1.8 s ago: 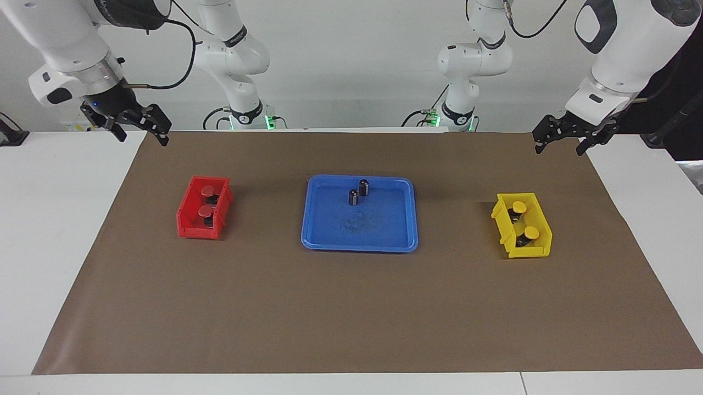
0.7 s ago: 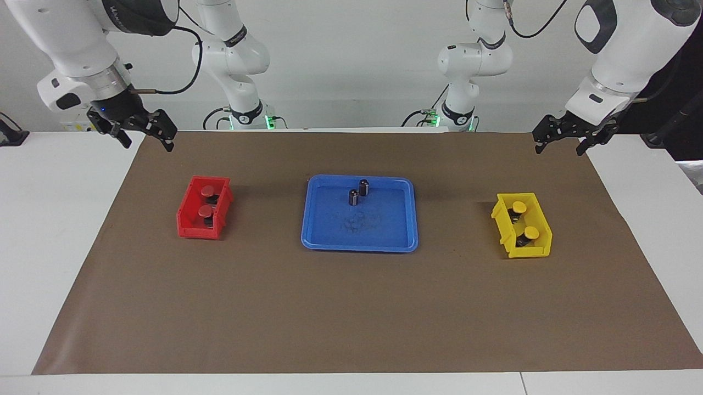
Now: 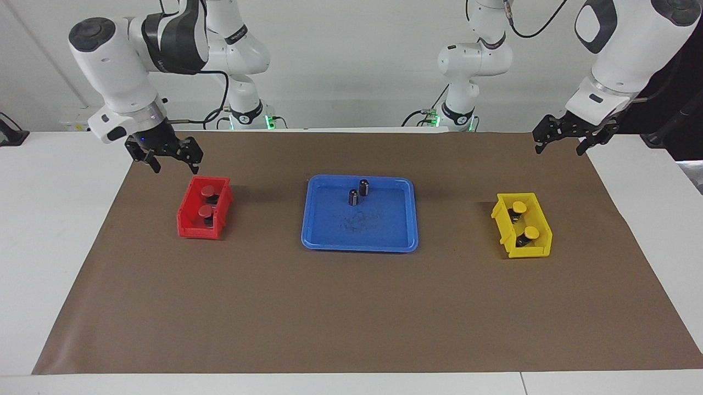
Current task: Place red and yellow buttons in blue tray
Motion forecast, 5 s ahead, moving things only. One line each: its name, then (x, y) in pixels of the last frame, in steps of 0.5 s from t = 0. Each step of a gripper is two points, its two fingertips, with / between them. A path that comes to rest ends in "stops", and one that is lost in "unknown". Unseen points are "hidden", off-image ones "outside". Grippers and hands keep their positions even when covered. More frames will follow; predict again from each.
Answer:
red push button: (207, 215) (207, 215) (207, 215) (207, 215) (207, 215) (207, 215) (207, 215) (207, 215) (207, 215) (202, 211) (258, 199)
robot's right gripper: (163, 175)/(197, 176) (178, 199)/(208, 199) (185, 210)/(211, 209) (188, 214)/(213, 213) (189, 213)/(212, 212) (190, 213)/(213, 211) (190, 212)/(213, 211) (189, 212)/(210, 211) (193, 215)/(212, 214) (192, 212)/(206, 211) (214, 194)/(230, 193)

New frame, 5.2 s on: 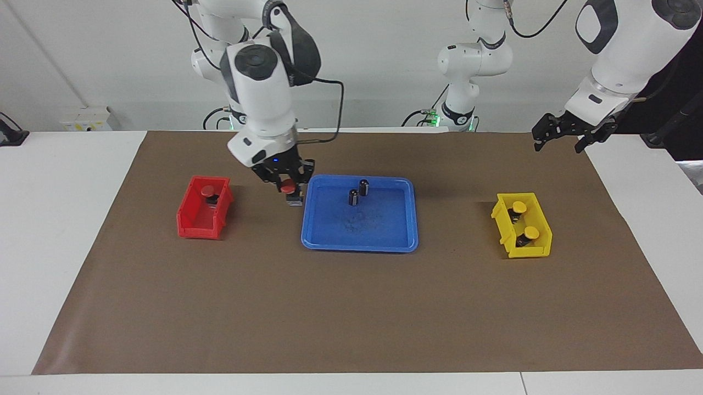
red push button: (291, 193) (344, 203) (350, 213) stops
yellow push button: (516, 211) (516, 211) (516, 211) (516, 211) (516, 211) (517, 211) (513, 207) (482, 196) (408, 204) (384, 214) (380, 219)
robot's left gripper: (540, 148)/(577, 149) (540, 149)/(578, 149) (536, 174)/(568, 173) (526, 206)/(551, 205) (516, 208)/(537, 207) (512, 209)/(530, 209) (523, 205)/(536, 204) (473, 191)/(487, 189) (401, 201)/(414, 198) (377, 212)/(389, 208) (373, 219)/(391, 212)
robot's right gripper: (278, 190)/(294, 191) (338, 202)/(352, 203) (342, 214)/(355, 215) (338, 217)/(359, 218) (256, 196)/(282, 197) (188, 180)/(211, 177) (189, 190)/(211, 188) (195, 198)/(216, 196) (198, 197)/(218, 195) stops

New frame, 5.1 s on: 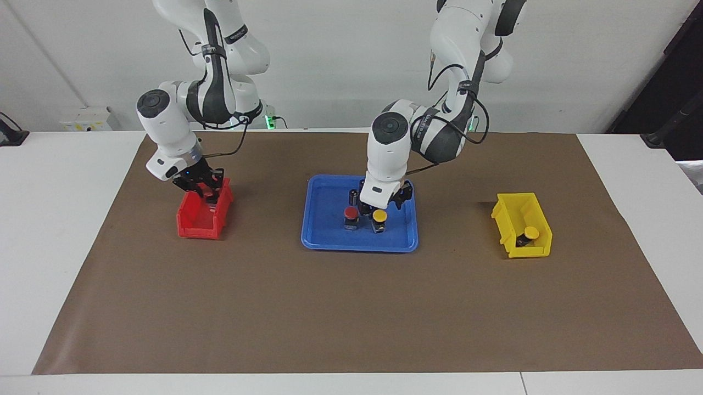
red push button: (209, 195) (200, 187) (250, 192) (313, 209) (319, 219) stops
yellow push button: (527, 236) (527, 236) (527, 236) (527, 236) (527, 236) (527, 236) (527, 236) (509, 227) (456, 222) (413, 222) (404, 225)
robot's left gripper: (371, 218)/(395, 209) (433, 189)/(465, 181) (528, 154)/(565, 153) (527, 201)/(553, 200) (531, 228)/(551, 227) (525, 236)/(546, 235) (525, 236)/(539, 235) (538, 218)/(552, 216) (432, 219)/(446, 216) (408, 220)/(421, 217) (399, 225)/(412, 222)
robot's right gripper: (203, 196)/(216, 195) (190, 185)/(204, 184) (240, 187)/(256, 187) (307, 212)/(321, 212) (315, 218)/(328, 218) (306, 220)/(328, 221) (216, 197)/(250, 204) (125, 148)/(163, 152) (112, 139)/(150, 143) stops

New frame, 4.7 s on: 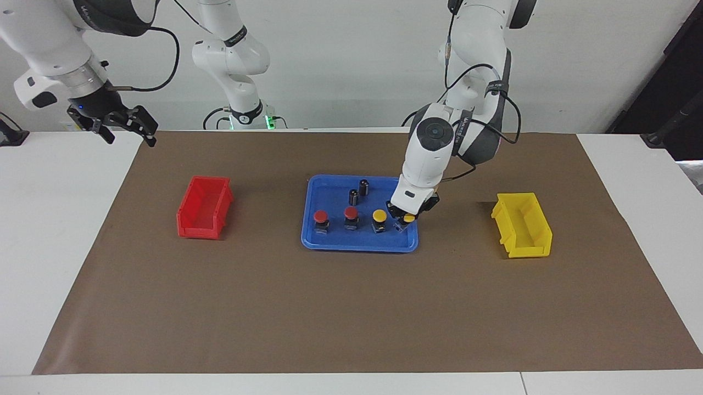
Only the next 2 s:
robot's left gripper: (401, 220)/(413, 218) (399, 226)/(413, 223) (397, 222)/(422, 216) (445, 197)/(478, 194) (520, 167)/(556, 167)

